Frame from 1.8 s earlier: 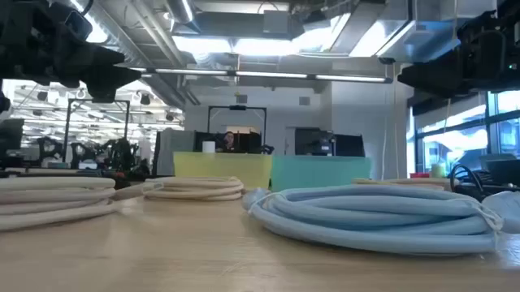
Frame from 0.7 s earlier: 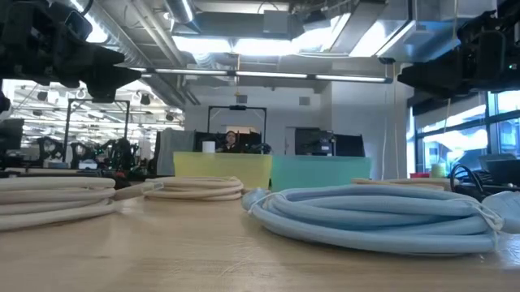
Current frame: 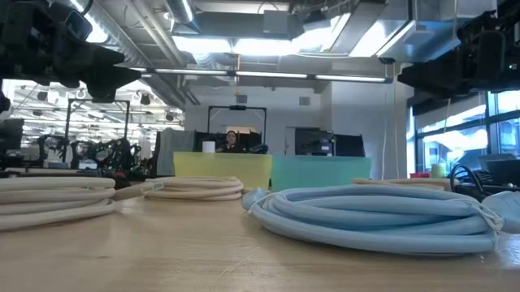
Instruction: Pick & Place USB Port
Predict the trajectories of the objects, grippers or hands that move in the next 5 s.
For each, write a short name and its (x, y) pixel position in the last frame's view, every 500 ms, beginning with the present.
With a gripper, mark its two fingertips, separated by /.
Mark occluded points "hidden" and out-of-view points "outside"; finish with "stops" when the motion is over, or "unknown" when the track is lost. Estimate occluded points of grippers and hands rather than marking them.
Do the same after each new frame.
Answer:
robot's left gripper: (140, 76)/(124, 61) (146, 61)/(136, 49) (146, 53)/(138, 38) (146, 58)/(143, 43) (145, 66)/(146, 53) (145, 76)/(146, 63) (145, 81)/(146, 69) (145, 81)/(146, 69) (145, 81)/(146, 68) (145, 86)/(146, 74) (145, 86)/(146, 74)
robot's right gripper: (401, 73)/(397, 78) (408, 61)/(400, 68) (425, 45)/(409, 61) (398, 77)/(396, 86) (390, 108)/(394, 109) (403, 155)/(410, 151) (392, 148)/(398, 146) (439, 161)/(441, 157) (427, 180)/(426, 175) (440, 190)/(438, 185) (438, 186)/(438, 186)

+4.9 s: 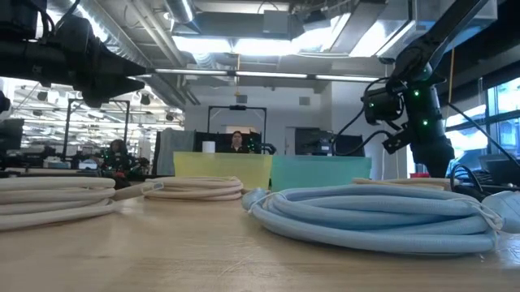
thin black cable bundle: hidden hidden hidden hidden hidden hidden hidden (401, 117) (357, 132) (313, 148) hidden
robot's right gripper: (438, 186)/(438, 185) (450, 176)/(450, 175) (433, 180)/(432, 179) (431, 181)/(429, 174) (440, 189)/(437, 182) (438, 192)/(437, 190) (443, 175)/(442, 174) (400, 119)/(400, 118) (311, 99)/(311, 99) (298, 146)/(298, 146) (306, 174)/(307, 173)

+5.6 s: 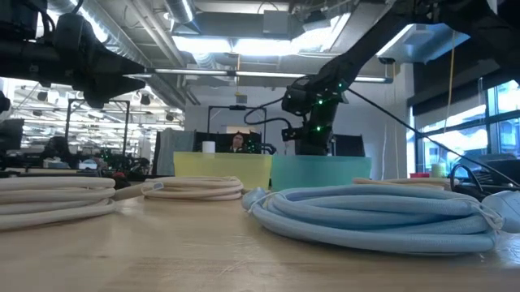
black cable with red strap: (128, 178) (128, 178) (128, 178) (128, 178) (128, 178) (128, 178) (128, 178) (141, 178) (172, 99) hidden (289, 30)
robot's left gripper: (146, 85)/(144, 72) (146, 85)/(144, 73) (145, 84)/(140, 70) (146, 100)/(144, 89) (99, 152)/(115, 142) (105, 173)/(122, 168) (109, 187)/(127, 183) (125, 181)/(125, 181) (164, 106)/(164, 106) outside outside
robot's right gripper: (304, 180)/(305, 176) (307, 124)/(309, 121) (352, 18)/(343, 40) outside/(306, 7) (313, 5)/(306, 21) (316, 14)/(308, 29) (318, 9)/(309, 26) (319, 11)/(309, 28) (321, 23)/(312, 40) outside/(306, 13) outside

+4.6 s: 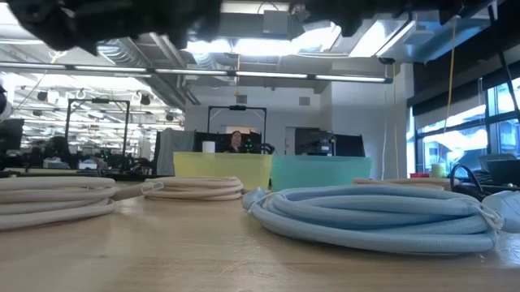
black cable with red strap: hidden (289, 30) (300, 31) (311, 44) (321, 79) (314, 122) hidden hidden hidden hidden hidden
green plastic bin: (321, 175) (321, 175) (321, 175) (321, 175) (321, 175) (321, 175) (327, 175) (331, 175) stops
robot's left gripper: (218, 2)/(218, 1) outside (314, 2)/(314, 1) (300, 36)/(297, 28) (178, 78)/(182, 75) (163, 59)/(167, 54) (162, 57)/(166, 53) (162, 57)/(166, 53) (116, 85)/(120, 82) (78, 150)/(94, 139) (78, 189)/(100, 179)
robot's right gripper: outside/(306, 7) outside outside (309, 4)/(309, 6) (314, 48)/(315, 48) (306, 133)/(307, 132) (313, 182)/(314, 181) (305, 172)/(310, 169) (323, 79)/(325, 77) (384, 58)/(389, 58) (391, 78)/(392, 78)

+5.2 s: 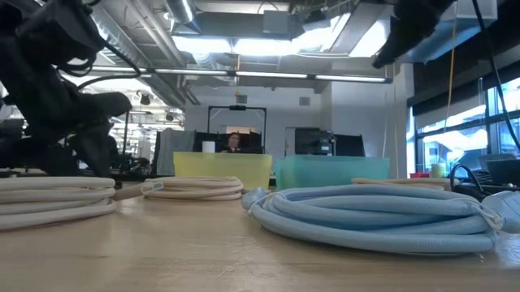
small black cable bundle: hidden (135, 174) (145, 61) (170, 8) (242, 13) (275, 8) (297, 27) (336, 66) (341, 127) hidden hidden
robot's left gripper: (88, 191)/(107, 183) (130, 167)/(130, 167) (174, 28)/(174, 28) outside outside outside outside (243, 26)/(234, 5) (238, 31)/(229, 9) (238, 31)/(229, 9) (234, 42)/(226, 19)
robot's right gripper: (374, 67)/(376, 68) (365, 60)/(367, 61) (359, 54)/(364, 59) outside/(294, 7) outside outside outside/(276, 1) (329, 62)/(330, 62) (333, 122)/(333, 122) (323, 168)/(323, 168) (322, 179)/(322, 177)

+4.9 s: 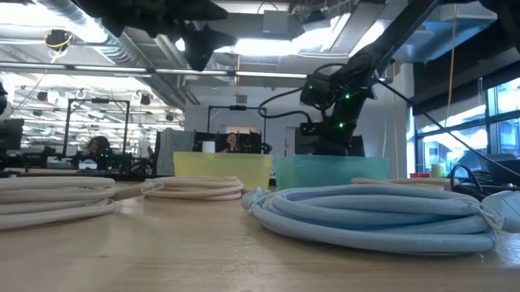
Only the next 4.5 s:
looped black cable bundle: (484, 187) (484, 187) (484, 187) (484, 187) (484, 187) (484, 187) (482, 187) (471, 176) (450, 149) (428, 123)
robot's left gripper: (234, 40)/(226, 17) (233, 44)/(225, 21) (231, 48)/(223, 25) (229, 51)/(221, 28) (227, 55)/(218, 33) (226, 56)/(216, 37) (227, 59)/(219, 41) stops
robot's right gripper: (321, 178)/(322, 177) (321, 172)/(324, 166) (341, 112)/(343, 104) (463, 60)/(460, 85) (504, 120)/(510, 152) (496, 164)/(510, 190) (495, 194)/(509, 221) (482, 211)/(482, 212) (494, 192)/(494, 193) (425, 118)/(425, 119)

